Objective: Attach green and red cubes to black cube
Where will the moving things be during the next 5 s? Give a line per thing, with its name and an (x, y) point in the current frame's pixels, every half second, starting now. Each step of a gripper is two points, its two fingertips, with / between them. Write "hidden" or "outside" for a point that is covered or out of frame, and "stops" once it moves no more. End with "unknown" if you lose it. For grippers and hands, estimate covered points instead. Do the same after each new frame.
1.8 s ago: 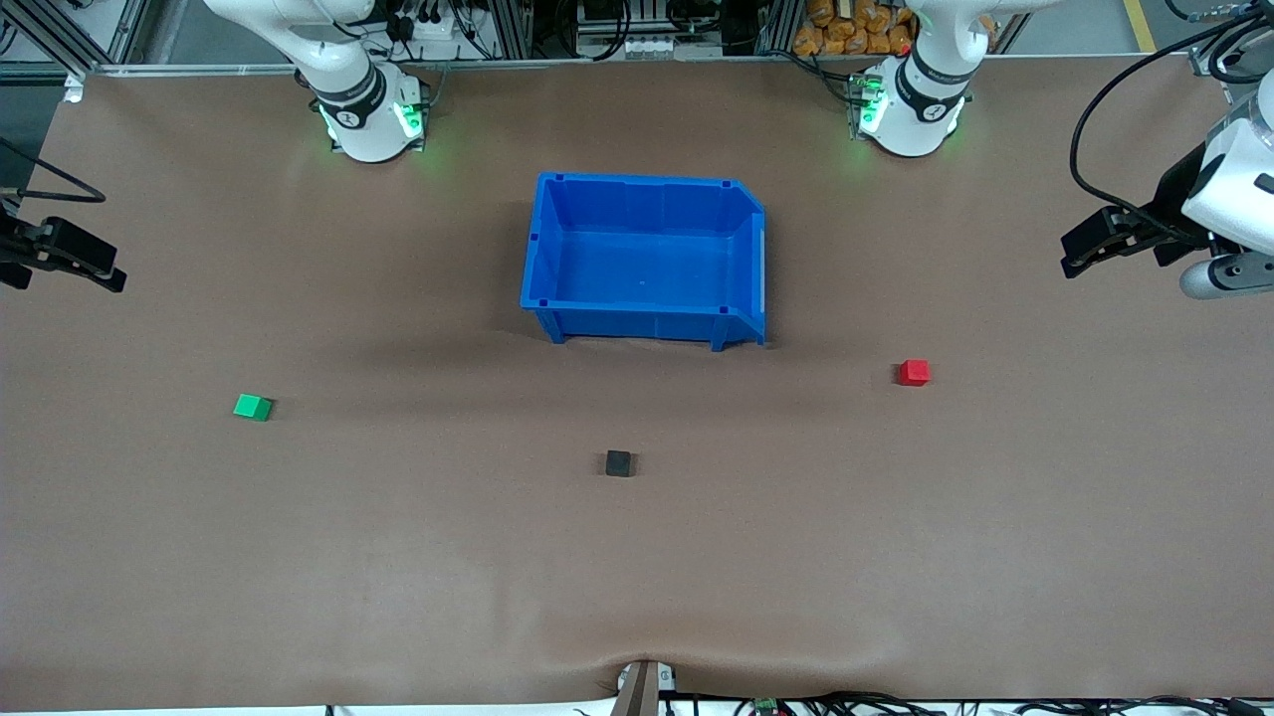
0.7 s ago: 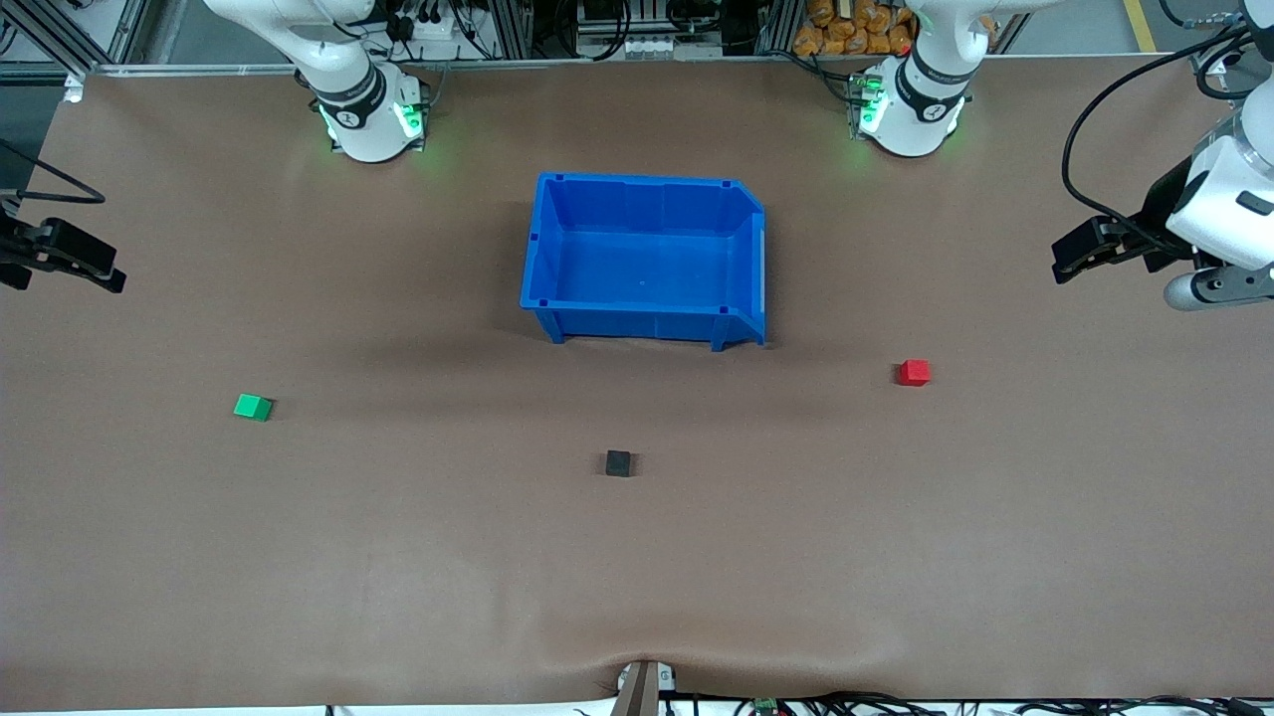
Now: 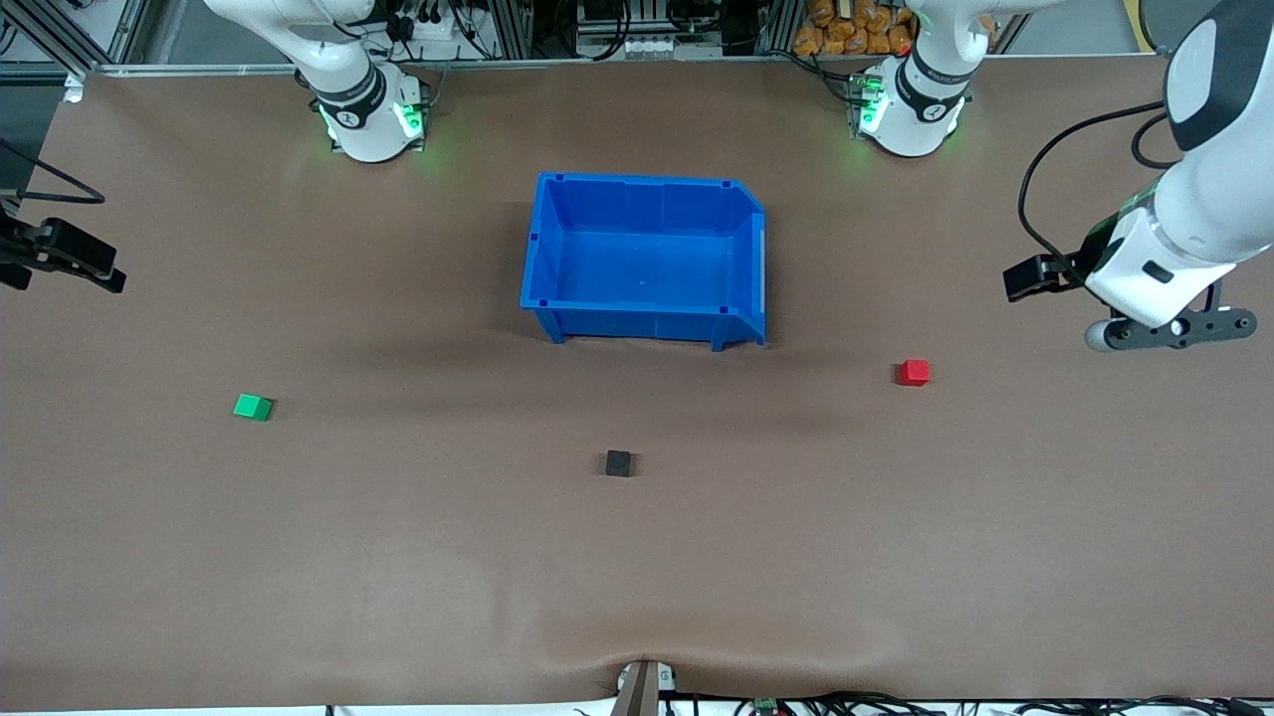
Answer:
green cube: (253, 408) (253, 408) (253, 408) (253, 408) (253, 408) (254, 408) (256, 408) (258, 408) (287, 418) (345, 435) (471, 445)
robot's left gripper: (1016, 299)/(1095, 290) (989, 324)/(1063, 316) (962, 341)/(1032, 331) (946, 357)/(1011, 348) (932, 366)/(995, 359) (911, 390)/(969, 384) (894, 413)/(947, 407) (896, 421)/(948, 414) (894, 417)/(945, 411) (894, 406)/(940, 401) (897, 397)/(942, 392)
robot's right gripper: (32, 282)/(119, 284) (32, 282)/(119, 285) (69, 349)/(160, 350) (103, 346)/(187, 346) (151, 384)/(218, 388) (203, 408)/(257, 414) (216, 418)/(266, 426) (233, 404)/(266, 414) (272, 411)/(289, 422) (344, 425)/(357, 442) (484, 435)/(491, 457)

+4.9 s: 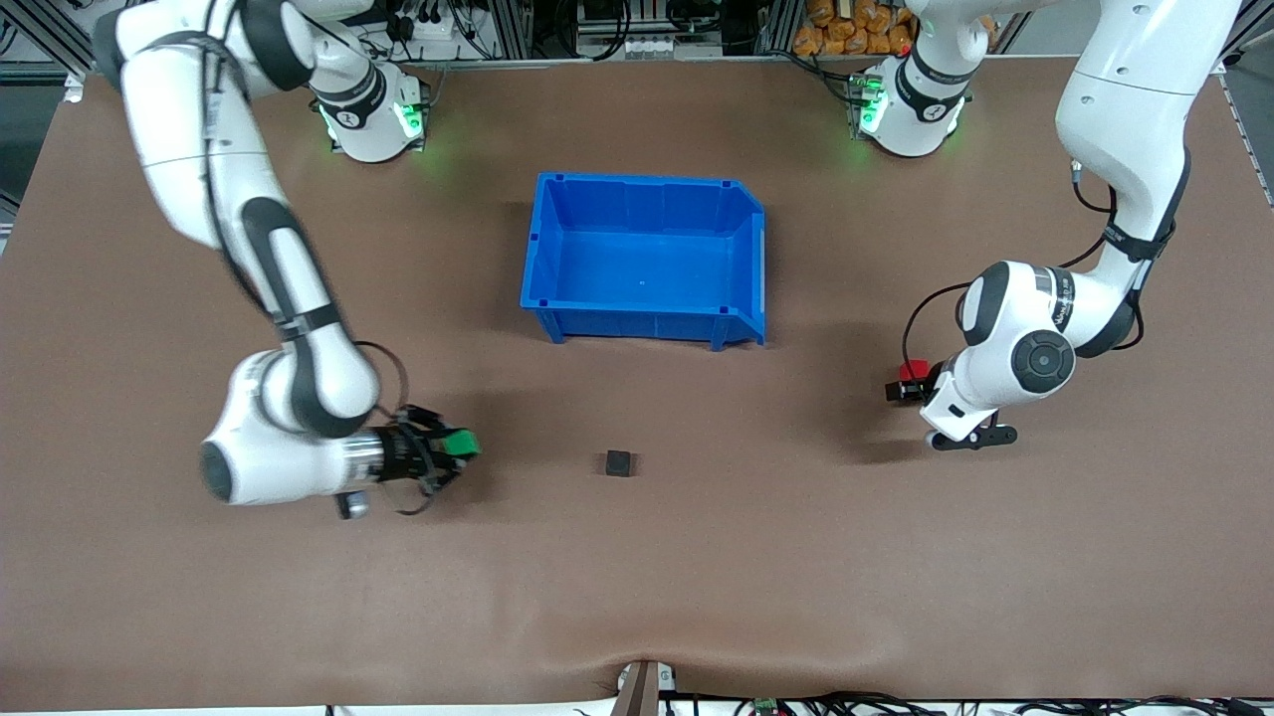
green cube: (458, 443) (549, 451) (582, 458) (587, 461) stops
red cube: (914, 372) (914, 372) (914, 372) (905, 373) (886, 411) (807, 436) (766, 444) (742, 450) (718, 457) (699, 464) (676, 467)
robot's left gripper: (897, 398)/(942, 392) (896, 390)/(937, 385) (901, 383)/(927, 380) (900, 382)/(921, 378) (879, 418)/(897, 405) (811, 458)/(821, 438) (763, 456)/(771, 434) (743, 459)/(748, 437) (712, 468)/(715, 445) (700, 474)/(701, 451) (690, 481)/(689, 458)
robot's right gripper: (461, 433)/(469, 454) (573, 442)/(573, 464) (585, 447)/(584, 470) (592, 451)/(590, 473) (602, 454)/(599, 477) (583, 440)/(577, 492) (481, 442)/(489, 498) (357, 472)/(386, 518) (233, 488)/(289, 509) (84, 385)/(165, 399) (56, 324)/(135, 319)

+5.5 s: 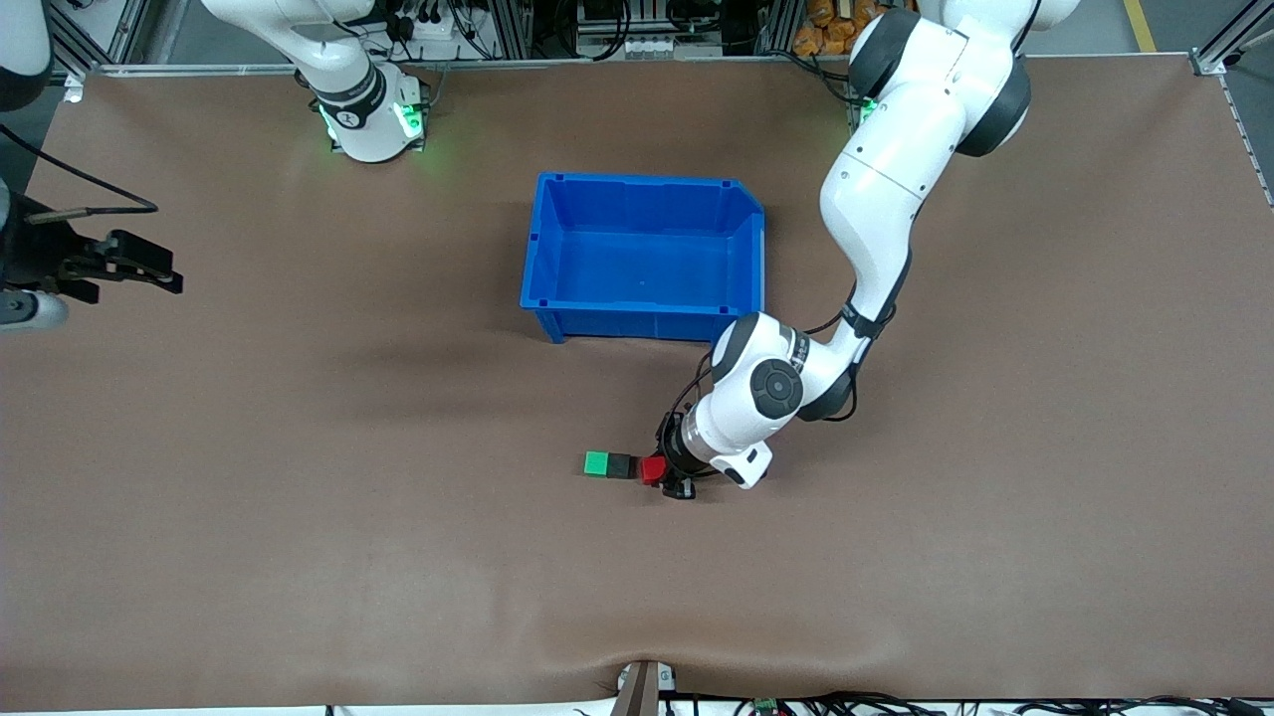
green cube: (595, 463) (598, 466) (605, 462) (614, 448) (620, 441) stops
red cube: (653, 469) (648, 468) (648, 462) (658, 448) (665, 441) stops
black cube: (621, 465) (622, 466) (626, 462) (636, 448) (642, 441) stops
robot's left gripper: (656, 479)/(653, 458) (648, 481)/(646, 460) (648, 473)/(647, 451) (663, 453)/(663, 431) (674, 454)/(674, 426) (697, 459)/(713, 402) (830, 356)/(878, 302) (962, 246)/(1045, 222) (1043, 278)/(1125, 267) (1060, 252)/(1141, 240) (1063, 244)/(1143, 232)
robot's right gripper: (100, 295)/(177, 285) (17, 272)/(99, 268) stops

